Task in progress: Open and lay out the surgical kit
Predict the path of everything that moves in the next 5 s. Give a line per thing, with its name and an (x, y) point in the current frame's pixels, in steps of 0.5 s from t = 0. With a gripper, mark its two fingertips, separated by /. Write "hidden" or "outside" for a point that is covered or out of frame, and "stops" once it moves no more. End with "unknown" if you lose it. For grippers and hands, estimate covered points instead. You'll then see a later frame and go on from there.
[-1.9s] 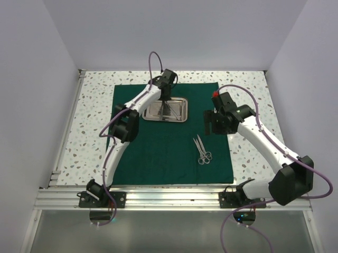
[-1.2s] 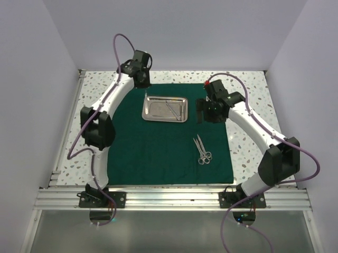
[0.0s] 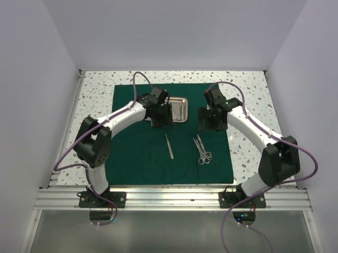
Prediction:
steel scalpel handle: (173, 110) (173, 110) (173, 110) (173, 110) (173, 110) (173, 110) (173, 110) (172, 110) (169, 109) (167, 107) (166, 108)
slim steel scalpel handle: (172, 110) (172, 110) (172, 110) (172, 110) (172, 110) (172, 110) (172, 110) (162, 109) (157, 109) stops
robot's left gripper: (163, 127)/(173, 125) (163, 101)/(171, 100) (158, 105)/(166, 104) (161, 102)/(168, 101) (166, 102)/(173, 101) (165, 102)/(171, 101) (166, 101)/(169, 100) (172, 101)/(172, 101) (168, 97)/(168, 97) (163, 81)/(163, 81) (163, 97)/(171, 96)

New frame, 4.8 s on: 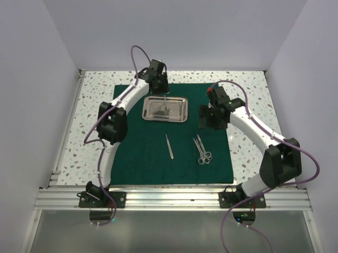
steel scalpel handle: (165, 105) (166, 108) (166, 108) (164, 108) (161, 101) (161, 114) (166, 138) (170, 142) stops
robot's left gripper: (160, 93)/(168, 92) (163, 98)/(170, 97) (163, 101)/(167, 101) (165, 101)/(165, 101) (158, 94)/(158, 93) (162, 106)/(163, 106) (168, 129)/(173, 129) (165, 109)/(172, 109) (157, 105)/(162, 105) (153, 101)/(157, 102) (155, 100)/(155, 100)
robot's right gripper: (200, 129)/(215, 129) (204, 132)/(219, 132) (205, 134)/(220, 134) (205, 134)/(220, 134) (200, 119)/(215, 119) (198, 119)/(213, 119) (200, 127)/(215, 127) (202, 124)/(217, 124) (204, 126)/(219, 126) stops

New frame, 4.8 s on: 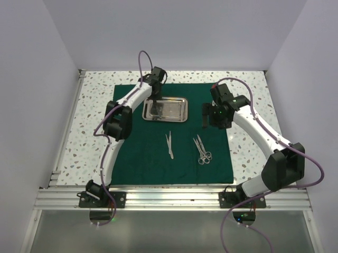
slim steel scalpel handle: (157, 110) (156, 110) (159, 106) (162, 99) (158, 107) (153, 118) (153, 118) (153, 118) (153, 118) (153, 118) (155, 122)
robot's left gripper: (154, 100)/(155, 100) (156, 100)/(156, 100) (163, 99)/(163, 99) (161, 88)/(161, 88) (158, 94)/(158, 94) (154, 105)/(155, 104) (146, 111)/(155, 110) (148, 110)/(156, 109) (150, 116)/(158, 116) (151, 118)/(155, 118) (155, 117)/(155, 117)

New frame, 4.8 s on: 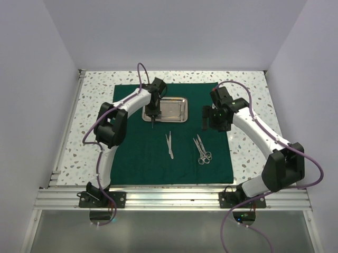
slim steel scalpel handle: (153, 119) (161, 128) (167, 139) (166, 143) stops
robot's left gripper: (154, 118)/(154, 118) (158, 114)/(158, 114) (167, 134)/(168, 134) (171, 143)/(180, 142) (147, 117)/(157, 116) (145, 127)/(154, 127) (143, 121)/(152, 121) (142, 121)/(151, 120) (138, 120)/(146, 119) stops
robot's right gripper: (203, 130)/(218, 131) (203, 127)/(218, 128) (215, 125)/(232, 128) (209, 132)/(224, 135) (193, 108)/(197, 109) (181, 99)/(184, 99) (183, 102)/(186, 103) (184, 105)/(186, 105) (183, 104)/(184, 104) (185, 103)/(185, 103) (191, 96)/(191, 96)

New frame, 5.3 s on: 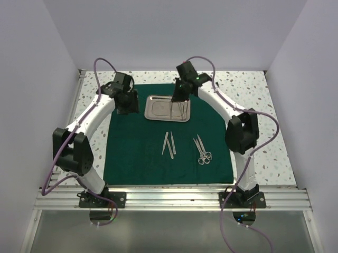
pointed steel tweezers: (172, 109) (135, 145) (130, 148) (126, 151) (124, 152) (124, 152) (123, 152) (122, 153) (120, 151) (118, 144) (119, 144)
robot's left gripper: (128, 113)/(138, 112) (108, 107)/(120, 103) (109, 108)/(121, 105) (109, 114)/(120, 111) (107, 124)/(118, 121) (109, 149)/(120, 146) (114, 153)/(124, 150) (118, 152)/(123, 151) (121, 150)/(121, 150) (118, 142)/(118, 142) (117, 140)/(121, 140)
robot's right gripper: (172, 101)/(172, 101) (139, 139)/(139, 139) (132, 137)/(140, 141) (172, 99)/(178, 103) (183, 100)/(186, 101) (187, 101)/(190, 102) (187, 103)/(189, 104) (187, 104)/(189, 104) (185, 105)/(185, 105) (185, 106)/(185, 106) (185, 102)/(185, 102)

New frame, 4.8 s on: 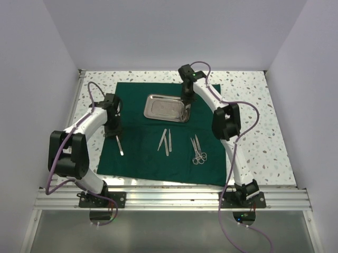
flat steel tweezers: (166, 144) (166, 144) (166, 144) (166, 144) (167, 146) (170, 149) stops
pointed steel tweezers: (119, 144) (119, 144) (119, 144) (119, 145) (120, 149) (122, 154) stops
thin steel forceps: (184, 110) (169, 114) (128, 137) (124, 146) (125, 150) (128, 156) stops
thin steel forceps: (182, 110) (182, 110) (182, 110) (182, 110) (182, 110) (180, 112) (180, 112) (180, 112) (180, 112) (179, 113) (168, 114)
robot's left gripper: (116, 139)/(120, 139) (118, 150)/(121, 150) (118, 147)/(121, 146) (111, 139)/(114, 138) (111, 140)/(114, 139) (111, 140)/(114, 139) (112, 137)/(115, 136) (114, 133)/(117, 132) (115, 129)/(118, 129) (116, 127)/(118, 126) (117, 125)/(119, 125)
robot's right gripper: (186, 105)/(186, 105) (169, 101)/(169, 101) (128, 130)/(128, 130) (121, 137)/(131, 138) (136, 147)/(142, 146) (138, 156)/(145, 154) (140, 115)/(150, 115) (171, 105)/(180, 105) (177, 109)/(186, 108) (181, 112)/(181, 112) (172, 113)/(172, 113)

